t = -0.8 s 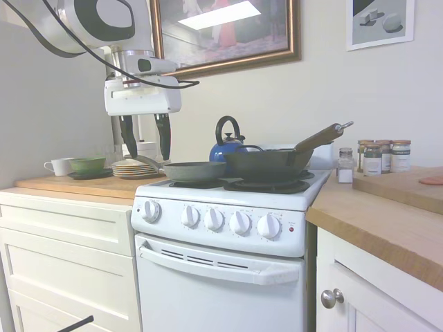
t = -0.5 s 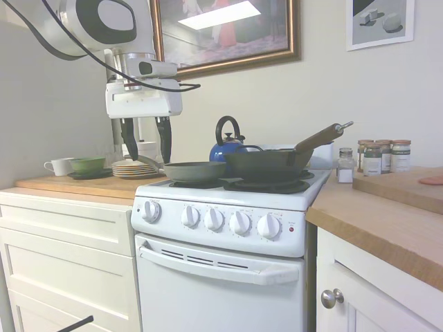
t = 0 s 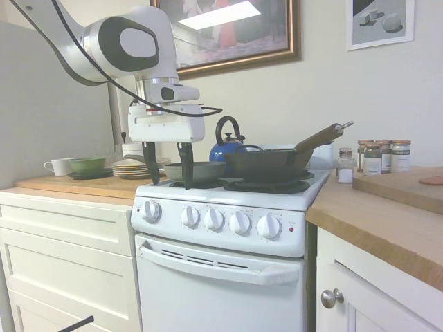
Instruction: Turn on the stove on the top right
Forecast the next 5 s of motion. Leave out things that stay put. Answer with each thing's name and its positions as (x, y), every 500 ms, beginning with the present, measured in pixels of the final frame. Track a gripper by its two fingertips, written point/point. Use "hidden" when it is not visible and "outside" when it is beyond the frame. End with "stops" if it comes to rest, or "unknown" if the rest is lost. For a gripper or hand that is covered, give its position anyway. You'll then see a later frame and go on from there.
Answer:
gripper: (184, 184)/(159, 180) (207, 202)/(181, 197) (216, 208)/(190, 203) (218, 210)/(201, 207) (223, 209)/(217, 208) (229, 210)/(229, 210) (234, 214)/(234, 214) (234, 214)/(234, 214) (238, 204)/(238, 204) (239, 212)/(239, 212) (237, 211)/(237, 211)

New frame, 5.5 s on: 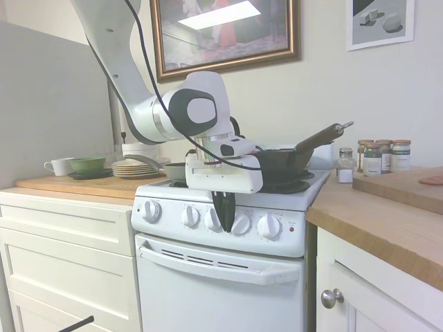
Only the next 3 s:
gripper: (229, 227)/(229, 227) (232, 233)/(232, 233) (227, 231)/(227, 231) (210, 221)/(210, 221) (192, 213)/(191, 212) (198, 214)/(186, 212) (201, 214)/(178, 211)

